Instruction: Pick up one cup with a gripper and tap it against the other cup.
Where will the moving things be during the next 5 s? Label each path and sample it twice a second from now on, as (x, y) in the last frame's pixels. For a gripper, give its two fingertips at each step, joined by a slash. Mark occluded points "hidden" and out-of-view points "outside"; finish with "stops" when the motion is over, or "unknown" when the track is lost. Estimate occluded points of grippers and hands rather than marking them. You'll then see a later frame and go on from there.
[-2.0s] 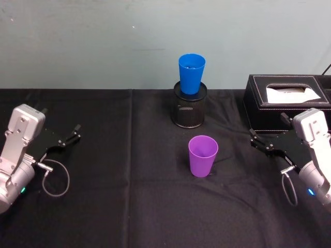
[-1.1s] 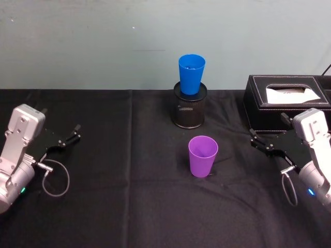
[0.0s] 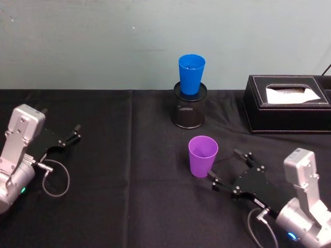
purple plastic cup: (202, 156) (202, 156) (202, 155) (202, 155) (203, 155) (204, 133) (206, 109) (206, 104) (206, 101) stops
robot's right gripper: (209, 173)/(234, 152) (199, 167)/(222, 147) (190, 159)/(213, 139) (186, 156)/(208, 137) (188, 154)/(206, 138) (189, 136)/(206, 122) (189, 98)/(208, 85) stops

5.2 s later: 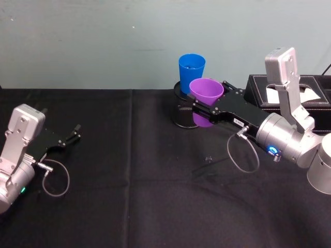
purple plastic cup: (206, 101) (206, 101) (206, 101) (206, 101) (206, 101) (206, 101) (205, 100) (203, 97) (201, 92) (200, 86) (198, 81)
robot's right gripper: (189, 97)/(208, 83) (189, 97)/(208, 83) (189, 97)/(208, 83) (189, 97)/(208, 83) (189, 97)/(208, 83) (189, 97)/(208, 83) (187, 97)/(206, 83) (187, 94)/(206, 82) (186, 88)/(205, 77) (185, 80)/(203, 70) (184, 73)/(202, 63)

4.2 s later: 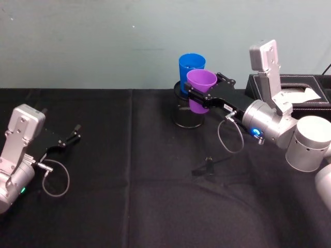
purple plastic cup: (201, 90) (199, 84) (198, 78) (197, 75) (196, 73) stops
robot's right gripper: (186, 85)/(204, 74) (184, 78)/(202, 67) (183, 71)/(201, 61) (182, 70)/(200, 60) (181, 67)/(199, 57) stops

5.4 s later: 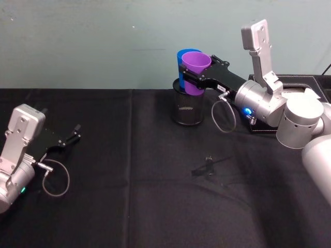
purple plastic cup: (195, 72) (195, 72) (195, 72) (195, 72) (196, 97) (198, 129) (201, 151) (202, 156) stops
robot's right gripper: (181, 67)/(199, 57) (181, 67)/(199, 57) (181, 67)/(199, 57) (181, 67)/(199, 57) (174, 83)/(193, 69) (179, 122)/(198, 106) (186, 151)/(206, 138) (187, 153)/(206, 140) (185, 153)/(204, 139) (186, 153)/(205, 140) (183, 155)/(208, 139)

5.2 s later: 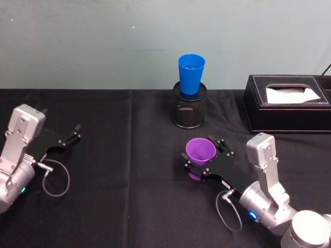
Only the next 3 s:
robot's right gripper: (183, 156)/(208, 139) (184, 129)/(213, 110) (239, 125)/(271, 118) stops

